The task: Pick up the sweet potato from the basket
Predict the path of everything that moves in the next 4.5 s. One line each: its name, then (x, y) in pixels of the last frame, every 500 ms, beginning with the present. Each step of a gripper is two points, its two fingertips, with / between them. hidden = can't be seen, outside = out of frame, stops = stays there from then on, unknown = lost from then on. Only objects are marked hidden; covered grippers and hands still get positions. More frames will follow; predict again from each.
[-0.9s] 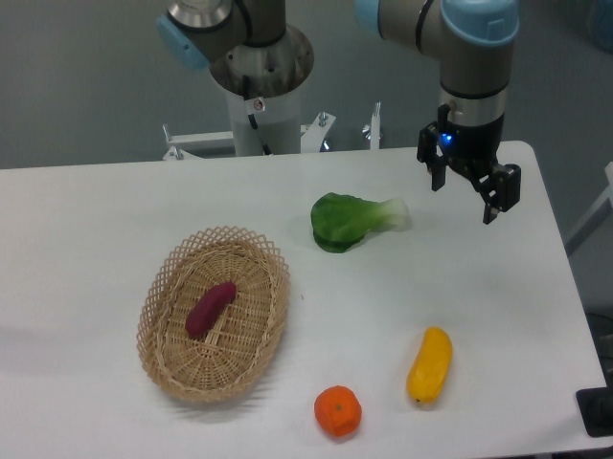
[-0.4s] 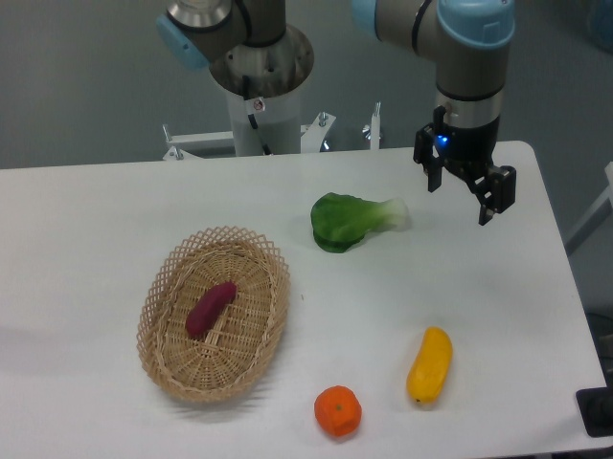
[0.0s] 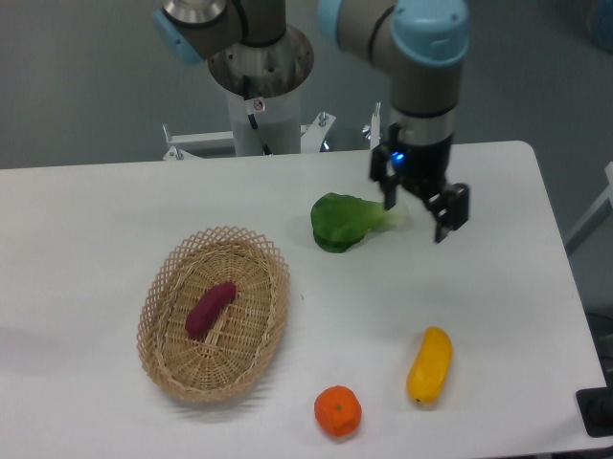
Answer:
purple sweet potato: (211, 309) (211, 309) (211, 309) (211, 309) (211, 309) (209, 310) (228, 314) (302, 314) (428, 270) (481, 244)
gripper: (440, 234)/(395, 203) (354, 291)/(299, 271) (277, 299)/(232, 274) (229, 309)/(189, 281) (224, 315)/(185, 288) (214, 310)/(205, 304) (226, 314)/(221, 310) (302, 313)/(296, 309) (434, 267)/(427, 263) (494, 240)/(487, 236)

